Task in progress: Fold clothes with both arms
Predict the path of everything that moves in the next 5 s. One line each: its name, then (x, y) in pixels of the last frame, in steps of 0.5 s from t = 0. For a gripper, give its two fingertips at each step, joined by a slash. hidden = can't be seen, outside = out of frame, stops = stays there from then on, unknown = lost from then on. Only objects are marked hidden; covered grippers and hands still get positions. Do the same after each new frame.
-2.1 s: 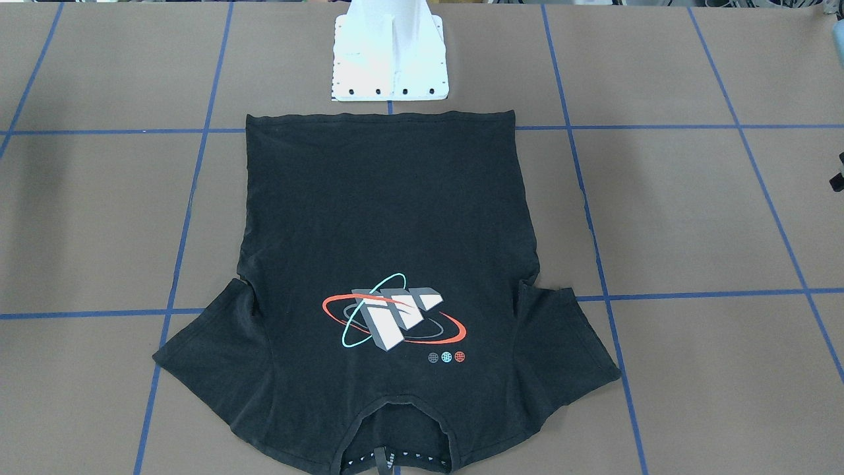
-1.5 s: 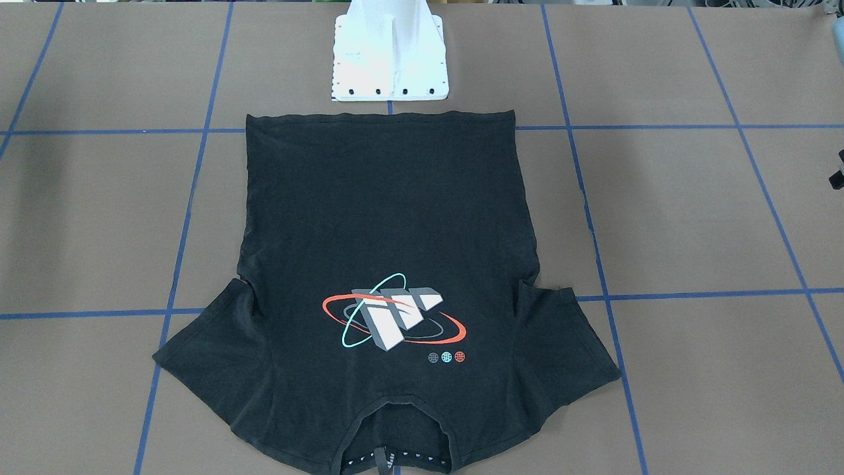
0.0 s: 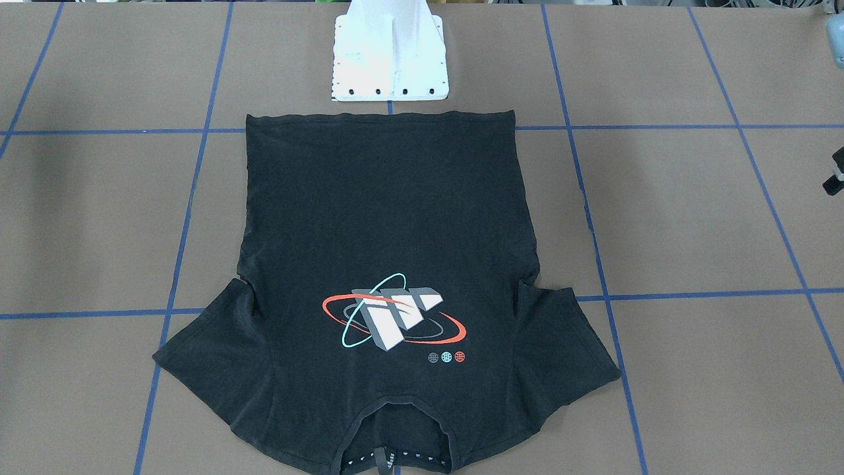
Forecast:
robot's right gripper: outside (8, 219)/outside (71, 290)/(23, 291) (126, 350)/(85, 346) (159, 357)/(120, 351) (169, 358)/(133, 352) (172, 361)/(139, 355) (174, 365)/(148, 360) (168, 364)/(158, 362) (172, 362)/(171, 362) (237, 353)/(237, 353)

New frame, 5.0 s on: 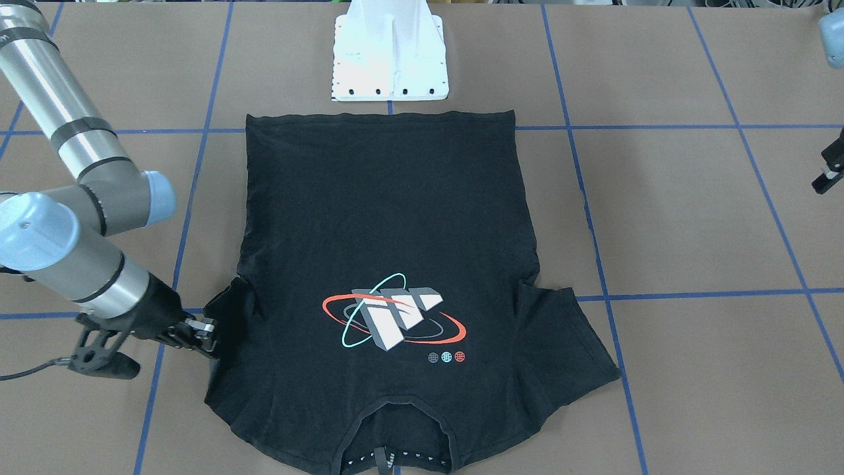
robot's left gripper: outside/(818, 191) outside/(819, 191) outside/(808, 204) (816, 286)/(762, 267) (703, 348)/(658, 326) (660, 381)/(621, 360) (642, 384)/(612, 367) (632, 383)/(607, 368) (623, 379)/(609, 370) (614, 370)/(614, 370) (614, 346)/(613, 346)
robot's right gripper: (233, 353)/(233, 353) (294, 351)/(294, 351) (304, 352)/(299, 352) (335, 343)/(299, 340) (326, 305)/(279, 306) (311, 289)/(266, 291) stops

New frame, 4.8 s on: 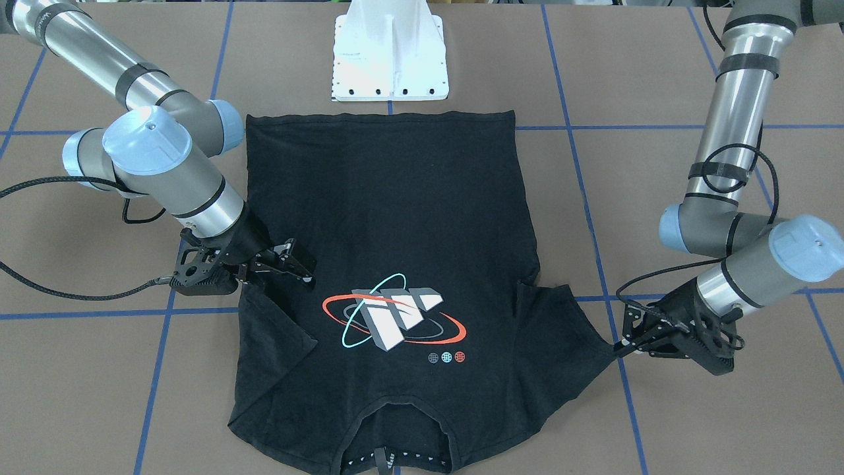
robot's left gripper: (615, 353)/(615, 353) (609, 331)/(609, 331) (585, 324)/(585, 324) (516, 325)/(516, 325) (472, 322)/(472, 322) (467, 324)/(463, 323) (492, 312)/(455, 297) (514, 284)/(477, 265) (522, 271)/(486, 253) (528, 268)/(492, 250) (529, 269)/(493, 251)
robot's right gripper: (311, 288)/(265, 289) (310, 288)/(265, 289) (310, 288)/(265, 289) (309, 288)/(263, 289) (307, 289)/(262, 290) (307, 290)/(262, 290) (303, 281)/(264, 273) (254, 194)/(220, 182) (256, 142)/(228, 126) (265, 125)/(239, 112) (266, 121)/(241, 109)

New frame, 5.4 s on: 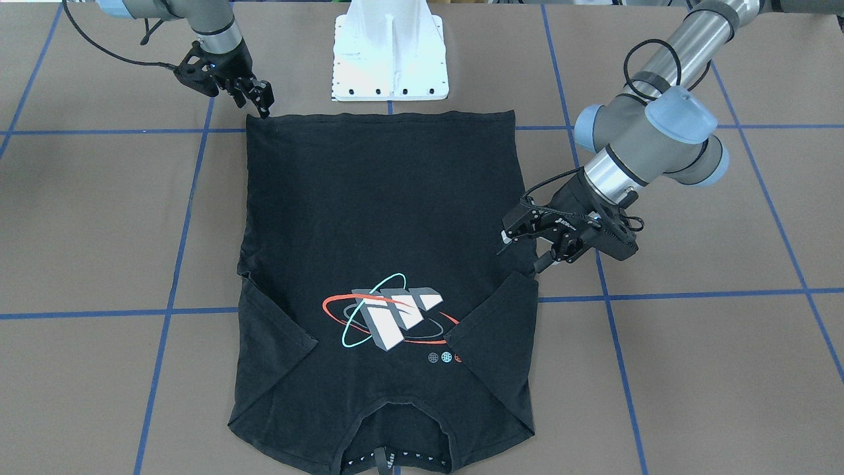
robot's left gripper: (533, 269)/(497, 253) (538, 269)/(502, 253) (540, 269)/(504, 253) (541, 268)/(505, 252) (534, 244)/(502, 234) (540, 174)/(511, 170) (542, 132)/(515, 132) (522, 111)/(498, 115) (518, 107)/(496, 112) (513, 110)/(500, 113) (506, 111)/(505, 111)
robot's right gripper: (266, 116)/(244, 106) (264, 118)/(244, 108) (261, 117)/(247, 111) (255, 113)/(255, 113) (253, 104)/(253, 104) (257, 93)/(257, 93) stops

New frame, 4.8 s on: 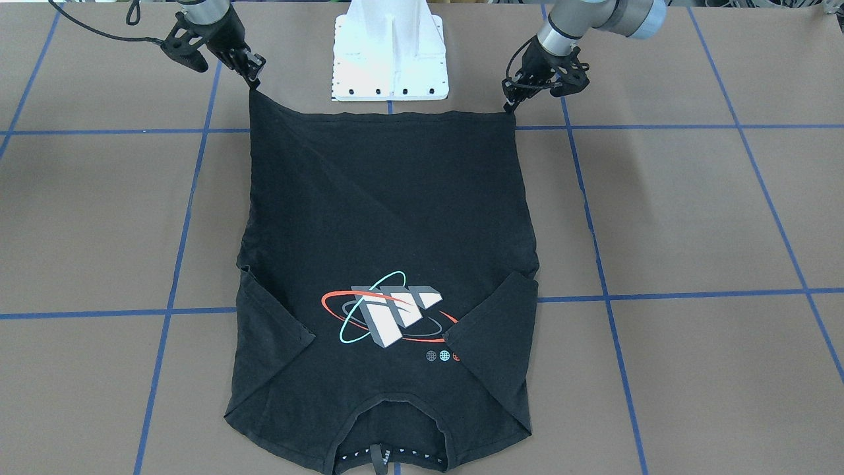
black printed T-shirt: (384, 288) (384, 286) (383, 274) (382, 261) (383, 280) (383, 301) (383, 316) (383, 324) (382, 330) stops
robot's left gripper: (506, 112)/(506, 112) (502, 102)/(501, 102) (502, 68)/(501, 68) (508, 54)/(507, 54) (514, 90)/(514, 90) (532, 159)/(531, 159) (550, 223)/(549, 223) (563, 266)/(562, 266) (557, 295)/(556, 295) (558, 324)/(558, 324) (564, 332)/(564, 332)
robot's right gripper: (257, 86)/(257, 86) (254, 87)/(254, 87) (245, 74)/(245, 74) (232, 76)/(232, 75) (231, 108)/(230, 108) (219, 172)/(219, 172) (197, 240)/(197, 240) (189, 287)/(189, 287) (195, 320)/(195, 319) (204, 347)/(204, 347) (212, 381)/(211, 381)

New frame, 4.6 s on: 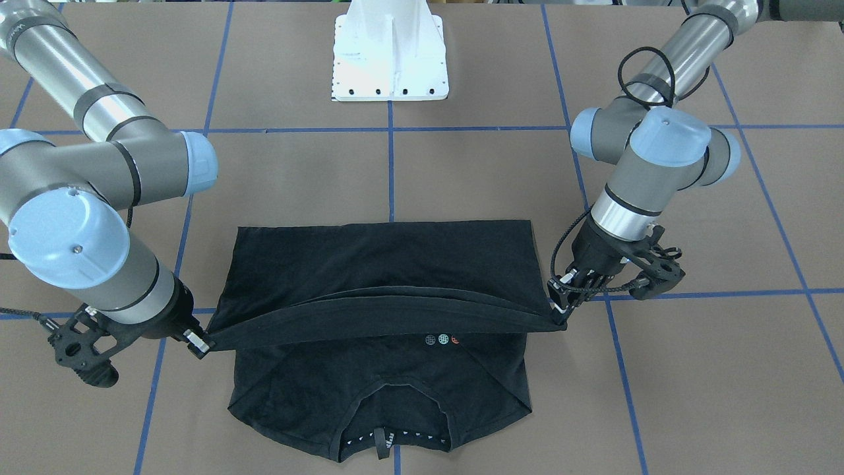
black printed T-shirt: (382, 332) (383, 334) (385, 336) (386, 337) (388, 338) (388, 338) (388, 338) (388, 338) (388, 338) (384, 334) (367, 311)
robot's left gripper: (559, 326)/(559, 326) (565, 333)/(565, 333) (570, 345)/(569, 345) (574, 353)/(564, 358) (581, 354)/(563, 361) (579, 354)/(561, 362) stops
robot's right gripper: (206, 352)/(206, 352) (212, 384)/(211, 384) (215, 395)/(214, 395) (229, 403)/(218, 394) (255, 375)/(234, 356) (253, 292)/(227, 274) (257, 272)/(230, 255) (263, 260)/(237, 244) (259, 258)/(244, 249) (253, 252)/(253, 251) (238, 212)/(237, 212)

